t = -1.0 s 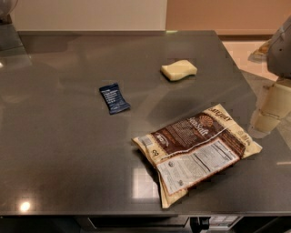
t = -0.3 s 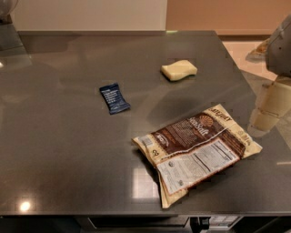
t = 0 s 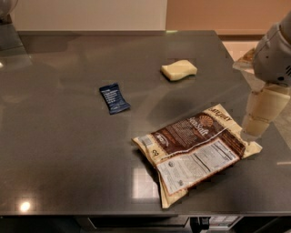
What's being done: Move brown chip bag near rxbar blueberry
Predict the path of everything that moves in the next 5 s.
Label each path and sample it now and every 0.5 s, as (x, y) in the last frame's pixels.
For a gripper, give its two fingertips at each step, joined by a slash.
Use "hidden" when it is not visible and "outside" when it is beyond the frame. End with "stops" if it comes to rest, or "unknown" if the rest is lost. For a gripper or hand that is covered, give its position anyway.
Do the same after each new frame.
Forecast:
brown chip bag: (193, 151) (193, 151) (193, 151) (193, 151) (193, 151) (192, 150) (193, 150) (190, 150) (181, 146) (162, 131) (149, 124)
robot gripper with beige fingers: (234, 66)/(247, 139) (223, 78)/(239, 145) (217, 88)/(236, 151) (214, 97)/(235, 157) (211, 104)/(235, 162) (212, 115)/(231, 160) (213, 122)/(225, 154) (213, 130)/(217, 140) (205, 121)/(209, 130) (186, 107)/(190, 116) (172, 99)/(175, 108)

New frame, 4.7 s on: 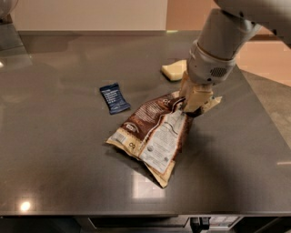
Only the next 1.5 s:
brown chip bag: (156, 127) (145, 122) (140, 117) (140, 120)
robot gripper with beige fingers: (181, 103)/(184, 112) (168, 98)/(171, 106) (161, 93)/(165, 102) (158, 89)/(166, 107)

